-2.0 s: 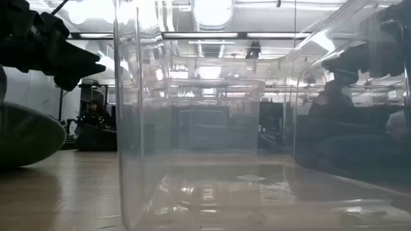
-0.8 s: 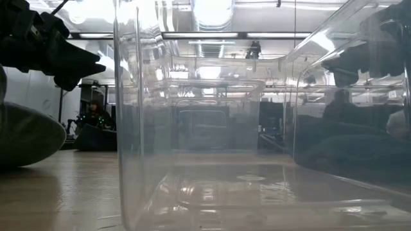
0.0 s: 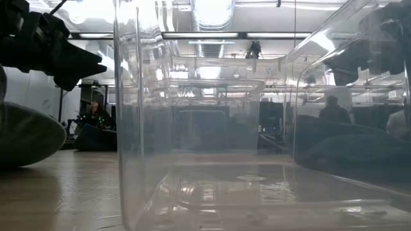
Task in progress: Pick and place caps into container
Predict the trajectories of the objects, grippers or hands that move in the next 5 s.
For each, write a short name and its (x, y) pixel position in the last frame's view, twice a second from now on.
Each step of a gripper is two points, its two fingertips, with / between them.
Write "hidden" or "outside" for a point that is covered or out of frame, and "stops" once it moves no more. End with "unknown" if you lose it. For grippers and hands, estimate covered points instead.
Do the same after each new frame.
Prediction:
dark cap: (360, 157) (360, 157) (360, 157) (360, 157) (360, 157) (360, 157) (360, 157) (333, 123) (309, 44) (242, 18) (216, 61)
clear plastic container: (266, 112) (266, 112) (266, 112) (266, 112) (266, 112) (266, 112) (266, 112) (260, 112) (255, 111) (236, 107) (236, 107)
robot's left gripper: (104, 68)/(101, 60) (105, 66)/(106, 57) (105, 51)/(104, 37) stops
robot's right gripper: (338, 47)/(322, 59) (332, 4)/(320, 28) (318, 25)/(312, 44) (339, 47)/(345, 70) (360, 106)/(355, 117) (390, 127)/(374, 139) (395, 154)/(391, 158) (379, 106)/(379, 106) (339, 36)/(339, 36) (268, 19)/(268, 19) (219, 60)/(219, 60)

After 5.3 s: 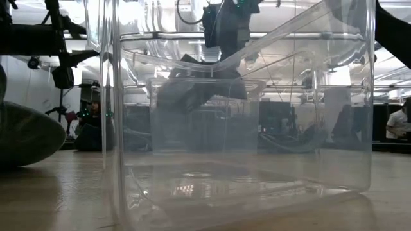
dark cap: (200, 87) (205, 106) (209, 124) stops
dark cap: (110, 137) (110, 137) (110, 137) (110, 137) (110, 137) (110, 137) (110, 137) (110, 137) (110, 137) (108, 135) (108, 113)
robot's left gripper: (105, 50)/(104, 36) (105, 50)/(104, 37) (105, 53)/(104, 39) (104, 56)/(103, 43) (110, 55)/(113, 43) (120, 70)/(121, 70) (119, 102)/(119, 106) (121, 126)/(120, 130) (126, 139)/(124, 145) (129, 132)/(129, 132) (124, 87)/(124, 87)
robot's right gripper: (226, 79)/(226, 79) (229, 88)/(229, 88) (228, 93)/(228, 96) (214, 63)/(216, 70) (207, 24)/(210, 35) (205, 7)/(208, 19) outside/(205, 11) stops

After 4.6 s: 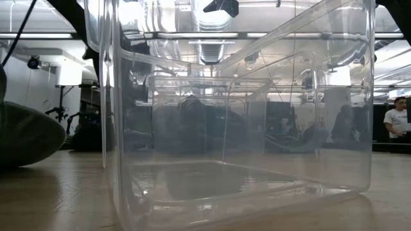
dark cap: (108, 135) (108, 108) (129, 64) (157, 47) (164, 38) (167, 35) (174, 35) (183, 38) (189, 55) (192, 82) (200, 92)
robot's left gripper: (128, 126)/(128, 126) (124, 76)/(124, 76) (137, 30)/(137, 30) (163, 29)/(163, 30) (165, 21)/(165, 21) (168, 17)/(169, 18) outside outside outside stops
robot's right gripper: outside/(204, 10) (201, 3)/(206, 15) (194, 2)/(201, 15) (191, 24)/(198, 37) (189, 28)/(195, 40) (189, 29)/(190, 29) (193, 24)/(193, 24) (214, 26)/(214, 26) (215, 29)/(215, 29) (215, 62)/(215, 62) (238, 87)/(244, 92)

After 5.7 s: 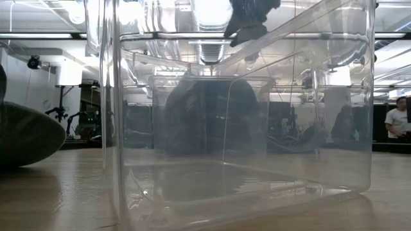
dark cap: hidden hidden hidden hidden hidden hidden hidden hidden hidden (212, 66) (201, 31)
robot's right gripper: (225, 38)/(230, 46) (215, 76)/(217, 79) (215, 87)/(216, 87) (209, 55)/(213, 60) (231, 65)/(237, 71) (238, 98)/(245, 102) (238, 112)/(245, 116) (233, 123)/(239, 126) (232, 101)/(232, 101) (231, 50)/(231, 50) (231, 12)/(231, 12)

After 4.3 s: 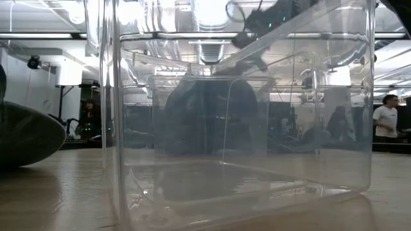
dark cap: (211, 106) (211, 106) (211, 106) (214, 112) (217, 118) stops
dark cap: (217, 89) (204, 32) (196, 29) (214, 64) (231, 98) (226, 94) stops
robot's right gripper: (232, 73)/(232, 74) (230, 18)/(230, 18) (227, 11)/(227, 11) (231, 57)/(231, 57) (241, 86)/(241, 86) (230, 70)/(233, 74) (229, 26)/(237, 36) (267, 23)/(276, 32) (308, 60)/(321, 65) (327, 99)/(344, 103) (323, 124)/(340, 128)

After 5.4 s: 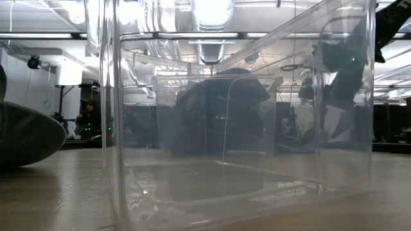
dark gray cap: (298, 139) (298, 139) (295, 102) (288, 61) (264, 15) (227, 1) (196, 1) hidden hidden hidden hidden
robot's right gripper: (314, 132)/(330, 138) (310, 140)/(321, 143) (306, 116)/(306, 116) (296, 55)/(296, 55) (284, 5)/(284, 5) outside outside outside outside outside outside

